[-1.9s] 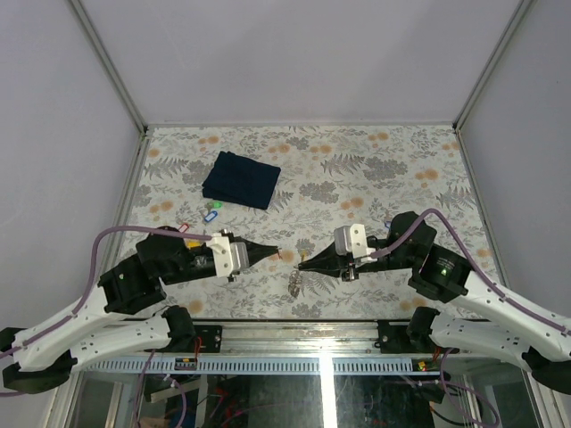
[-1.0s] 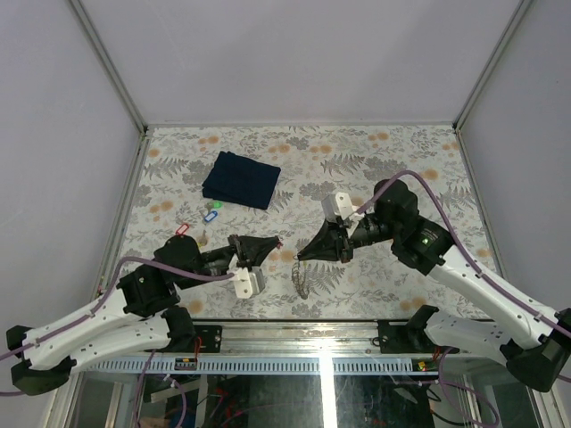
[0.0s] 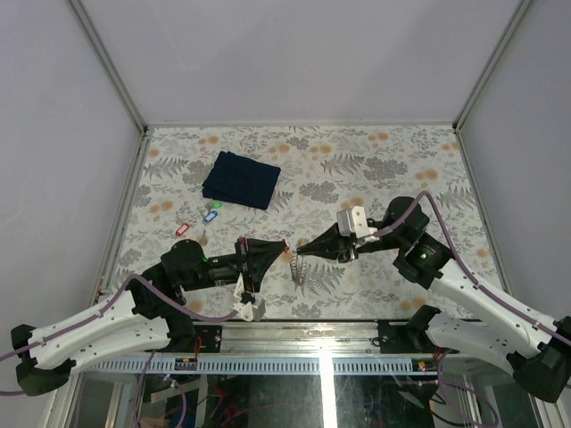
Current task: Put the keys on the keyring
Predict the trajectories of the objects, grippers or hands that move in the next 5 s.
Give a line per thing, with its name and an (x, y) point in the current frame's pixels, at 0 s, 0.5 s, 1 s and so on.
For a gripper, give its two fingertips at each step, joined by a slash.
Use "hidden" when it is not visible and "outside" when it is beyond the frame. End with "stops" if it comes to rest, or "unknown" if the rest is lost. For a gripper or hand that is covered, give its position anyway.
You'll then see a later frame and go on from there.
metal keyring with clips: (298, 268) (296, 271) (293, 270) (293, 269) (292, 266) (291, 264) (289, 260) (294, 252) (296, 250) stops
key with yellow tag: (301, 244) (296, 247) (295, 245) (294, 244) (293, 242) (291, 239) (289, 236) (287, 228) (289, 226) (292, 225) (295, 224)
robot's right gripper: (298, 251)/(298, 251) (293, 253)/(293, 253) (292, 250)/(292, 250) (293, 250)/(293, 250) (292, 247)/(292, 247) (291, 244)/(291, 244) (289, 240)/(289, 240) (291, 228)/(291, 228) (295, 223)/(295, 223) (302, 225)/(302, 225) (301, 230)/(301, 230)

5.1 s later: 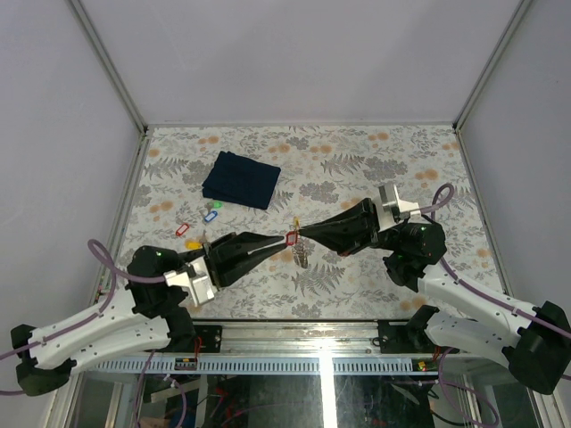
key with red tag: (292, 238) (294, 235) (294, 233) (295, 231) (297, 233) (298, 236) (299, 239) (301, 240) (302, 243) (300, 245) (299, 248)
key with yellow tag: (296, 224) (301, 220) (302, 219) (300, 218) (301, 220) (304, 223) (308, 225) (311, 230) (311, 237) stops
robot's left gripper: (287, 241)/(288, 246) (294, 231)/(296, 236) (296, 227)/(298, 232) (298, 227)/(300, 232) (301, 232)/(301, 232) (304, 234)/(304, 235) (302, 236)/(302, 237) (302, 238)/(302, 239) (301, 239)/(301, 240) (301, 239)/(301, 239) (288, 237)/(289, 245)
robot's right gripper: (301, 229)/(301, 229) (301, 226)/(301, 226) (302, 225)/(302, 225) (301, 226)/(301, 226) (302, 229)/(302, 229) (305, 234)/(305, 234) (303, 239)/(303, 238) (302, 242)/(302, 241) stops

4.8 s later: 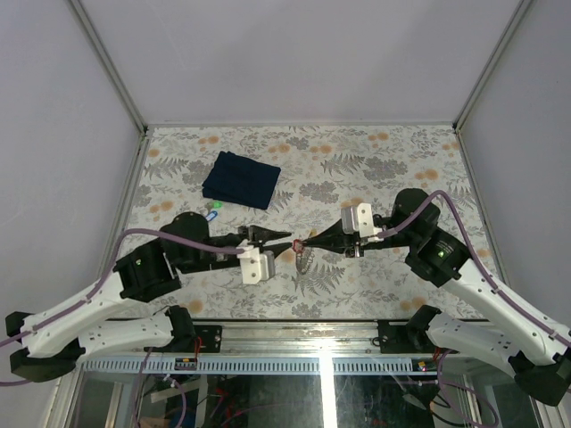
metal keyring with clips: (304, 259) (306, 265) (308, 271) (311, 276) (311, 276) (312, 276) (308, 268) (306, 258) (305, 256) (306, 255) (310, 246)
key with red tag: (298, 246) (300, 251) (302, 257) (305, 262) (306, 262) (307, 260) (305, 254) (302, 246) (303, 243) (304, 244) (309, 235)
key with yellow tag: (312, 235) (302, 240) (310, 244) (306, 250) (307, 250) (308, 250) (306, 243) (304, 233) (307, 229) (308, 228) (316, 220)
robot's left gripper: (293, 237)/(294, 244) (294, 238)/(296, 251) (304, 246)/(303, 265) (310, 250)/(308, 269) (309, 260)/(308, 266) (306, 260)/(306, 261) (305, 252)/(305, 252) (301, 237)/(301, 237) (302, 233)/(302, 237) (298, 236)/(299, 244) (294, 225)/(296, 232)
robot's right gripper: (304, 243)/(304, 243) (306, 248)/(306, 248) (309, 255)/(309, 255) (311, 262)/(311, 262) (311, 261)/(311, 261) (311, 259)/(311, 259) (310, 250)/(310, 250) (307, 236)/(307, 236) (306, 235)/(306, 235) (308, 235)/(308, 235) (311, 227)/(311, 227)

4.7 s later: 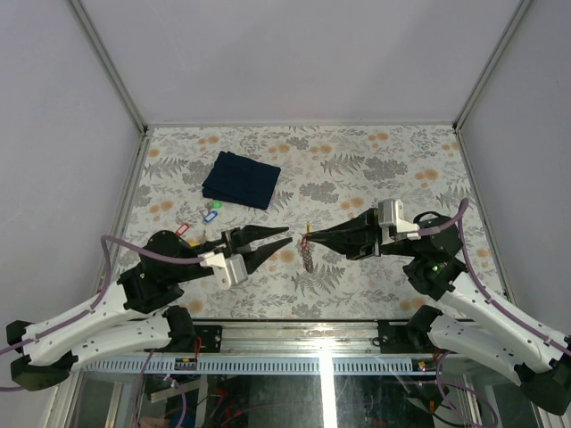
metal keyring with clips: (307, 254) (312, 241) (313, 234) (310, 234) (308, 240) (301, 246) (299, 248) (301, 248) (305, 246) (304, 248) (302, 253)
key with red tag: (304, 244) (312, 230) (314, 224) (312, 224) (304, 228) (298, 233) (300, 235) (300, 237) (299, 235) (298, 237) (296, 243)
key with yellow tag: (308, 227) (321, 215) (326, 211) (323, 210) (312, 213) (304, 217) (306, 218) (305, 218) (307, 216) (305, 220) (302, 227)
robot's left gripper: (292, 232)/(294, 239) (293, 215)/(296, 221) (258, 166)/(271, 172) (258, 178)/(276, 197) (275, 207)/(276, 219) (290, 216)/(290, 228) (300, 222)/(300, 231) (302, 223)/(302, 227) (300, 224)/(300, 224) (299, 226)/(299, 226) (301, 235)/(301, 236)
robot's right gripper: (308, 235)/(308, 235) (317, 219)/(317, 219) (317, 215)/(317, 215) (315, 215)/(315, 215) (307, 220)/(307, 220) (302, 223)/(302, 223) (303, 224)/(303, 224) (303, 225)/(303, 225) (302, 225)/(302, 225) (303, 228)/(303, 227) (302, 235)/(302, 234)

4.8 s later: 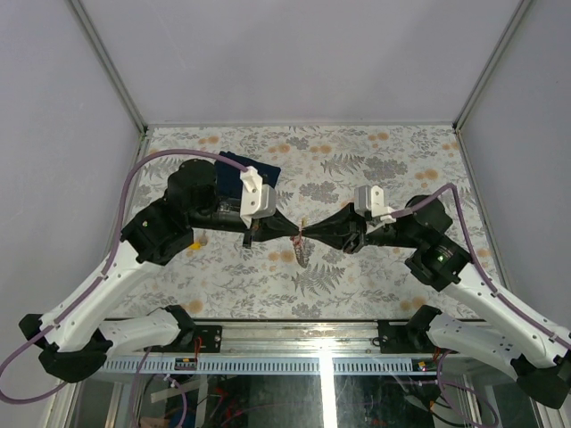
metal keyring with clips: (302, 251) (303, 257) (302, 261) (301, 263) (301, 263) (302, 262) (302, 261) (302, 264) (304, 259) stops
key with red tag: (296, 240) (297, 248) (298, 253) (299, 254) (299, 253) (299, 252) (298, 248) (299, 250) (299, 246) stops
key with yellow tag: (302, 224) (302, 235) hidden hidden hidden hidden (302, 235) (302, 236) (305, 232) stops
robot's left gripper: (299, 231)/(299, 231) (301, 241)/(301, 242) (303, 247)/(303, 247) (304, 247)/(304, 247) (304, 246)/(304, 246) (303, 245)/(303, 245) (298, 244)/(298, 250) (293, 236)/(294, 254) (297, 234)/(297, 257) (302, 239)/(302, 265) (297, 235)/(297, 261)
robot's right gripper: (303, 232)/(303, 231) (301, 242)/(301, 241) (303, 247)/(303, 246) (303, 247)/(303, 245) (303, 246)/(303, 243) (304, 245)/(304, 245) (304, 243)/(304, 243) (304, 243)/(304, 243) (305, 241)/(305, 241) (306, 236)/(306, 236) (307, 236)/(307, 236)

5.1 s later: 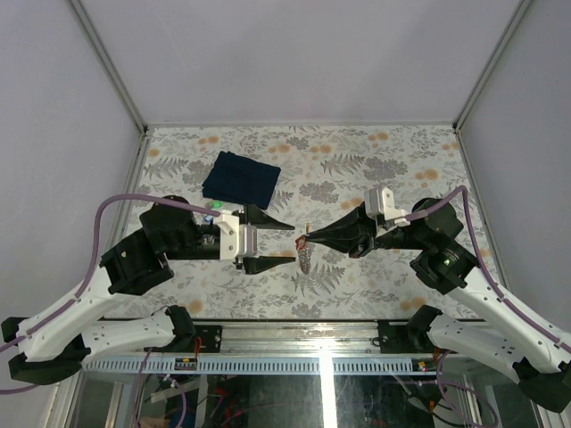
key with yellow tag: (308, 228) (308, 228) (309, 228) (310, 226) (315, 226) (314, 228) (314, 230) (315, 231) (320, 232) (315, 235) (302, 235)
robot's left gripper: (297, 232)/(297, 258) (306, 233)/(306, 259) (309, 233)/(309, 259) (309, 237)/(309, 259) (302, 231)/(304, 254) (303, 229)/(305, 245) (309, 237)/(310, 246) (310, 239)/(310, 245) (311, 243)/(311, 244) (309, 243)/(309, 243) (296, 245)/(296, 245)

